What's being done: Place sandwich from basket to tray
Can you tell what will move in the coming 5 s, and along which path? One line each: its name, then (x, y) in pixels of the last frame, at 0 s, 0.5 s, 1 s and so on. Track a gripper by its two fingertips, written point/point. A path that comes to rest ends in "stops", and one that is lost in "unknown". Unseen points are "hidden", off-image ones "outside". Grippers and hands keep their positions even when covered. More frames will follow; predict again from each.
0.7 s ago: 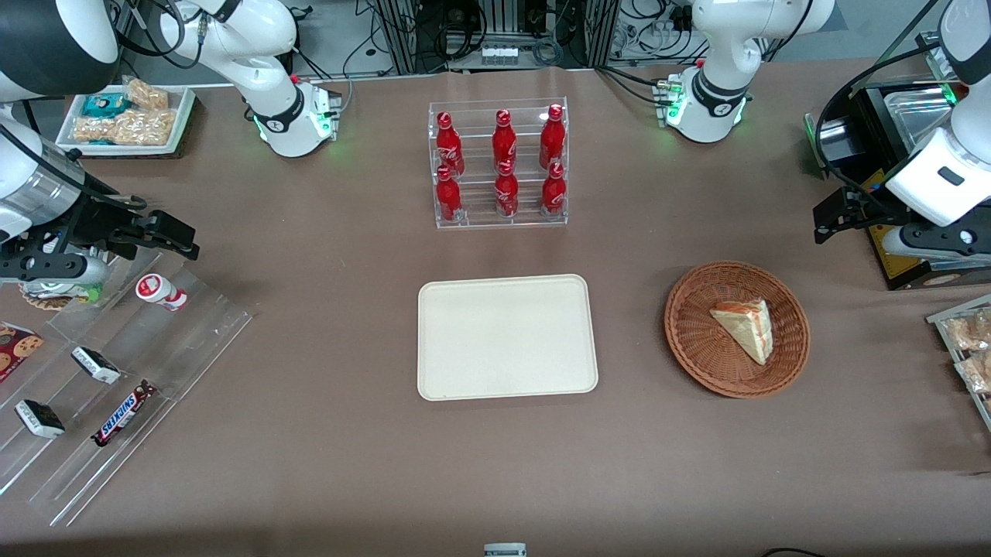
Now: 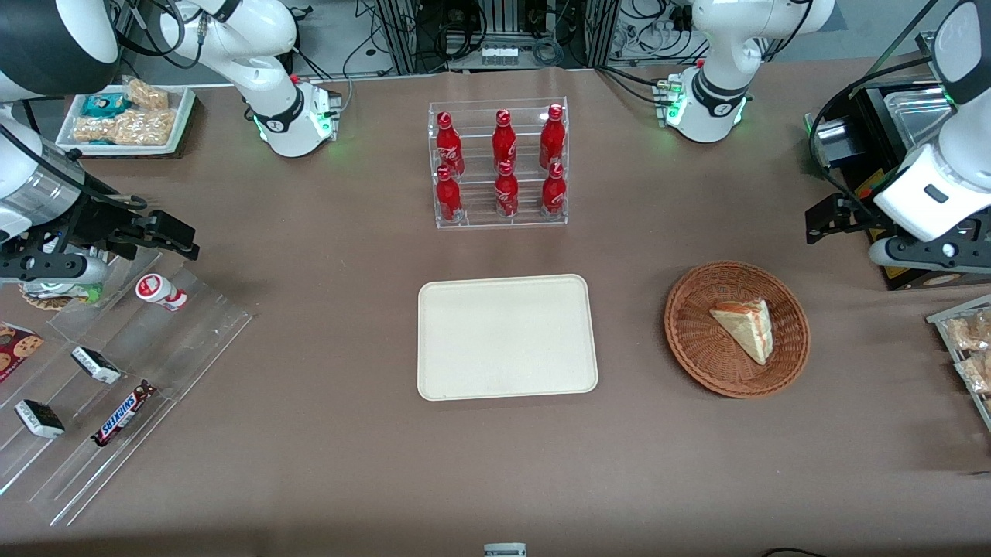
triangular sandwich: (746, 328) (746, 328) (746, 328) (746, 328) (746, 328) (715, 332) (661, 340) (574, 348) (523, 349) (513, 347) (509, 343)
gripper: (810, 239)/(874, 244) (778, 262)/(834, 266) (749, 292)/(797, 292) (751, 320)/(780, 292) (738, 323)/(761, 296) (756, 320)/(764, 310) (687, 325)/(693, 321) (560, 321)/(566, 320) (521, 323)/(527, 322) (506, 322)/(518, 320) (506, 324)/(551, 315)

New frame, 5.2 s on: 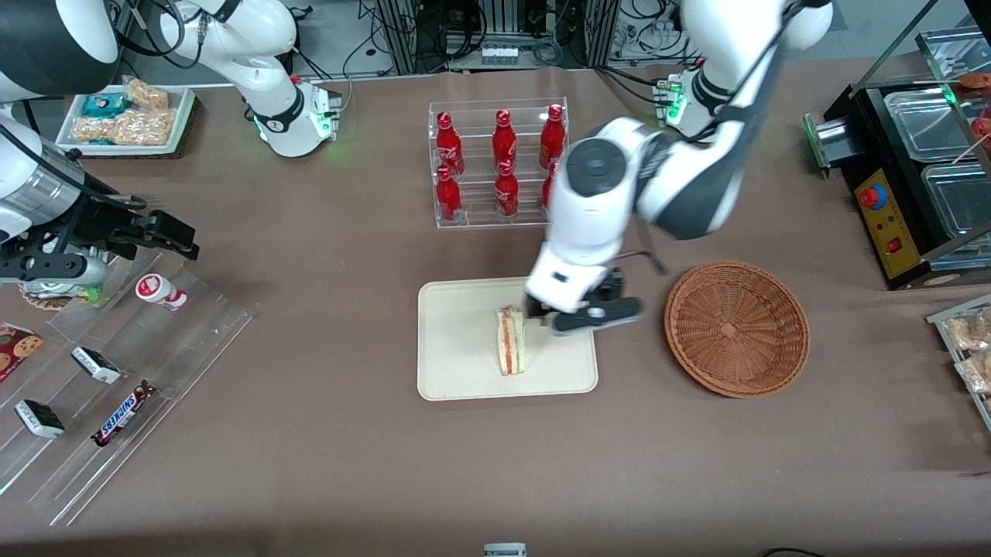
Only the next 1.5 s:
gripper: (548, 323)/(598, 311) (681, 331)/(733, 317) (775, 284)/(834, 278) (839, 229)/(905, 235)

